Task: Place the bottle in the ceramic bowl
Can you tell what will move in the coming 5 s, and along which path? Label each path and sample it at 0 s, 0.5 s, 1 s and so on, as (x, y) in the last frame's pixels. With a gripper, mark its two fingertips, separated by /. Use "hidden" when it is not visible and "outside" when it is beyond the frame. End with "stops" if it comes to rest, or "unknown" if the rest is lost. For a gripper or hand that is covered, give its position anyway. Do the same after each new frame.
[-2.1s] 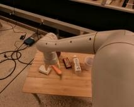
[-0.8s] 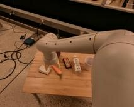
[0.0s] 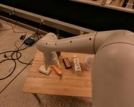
white plastic bottle: (77, 65) (77, 65) (77, 65) (77, 65) (77, 65) (77, 65) (77, 65) (77, 65) (77, 65) (78, 64) (77, 62)
robot's right gripper: (47, 70)/(60, 69) (49, 69)/(61, 67) (57, 68)/(70, 68) (66, 73)/(79, 73) (74, 75)/(87, 75) (78, 74)/(90, 74) (76, 71)/(87, 69) (75, 69)/(86, 67) (73, 68)/(84, 66) (74, 67)/(81, 66) (77, 64)/(78, 64)

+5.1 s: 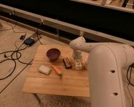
white plastic bottle: (77, 61) (74, 54) (70, 48) (64, 43) (59, 42) (55, 43) (53, 46) (52, 48) (52, 50) (52, 51) (52, 51)
robot's right gripper: (77, 62)/(78, 62) (75, 56)/(76, 56) (70, 50)/(71, 49) (64, 46)/(64, 46) (60, 44)/(60, 44) (55, 45)/(56, 45) (53, 47)/(54, 47) (51, 50)/(52, 50) (53, 52)/(53, 52) (51, 55)/(56, 51) (48, 54)/(58, 48)

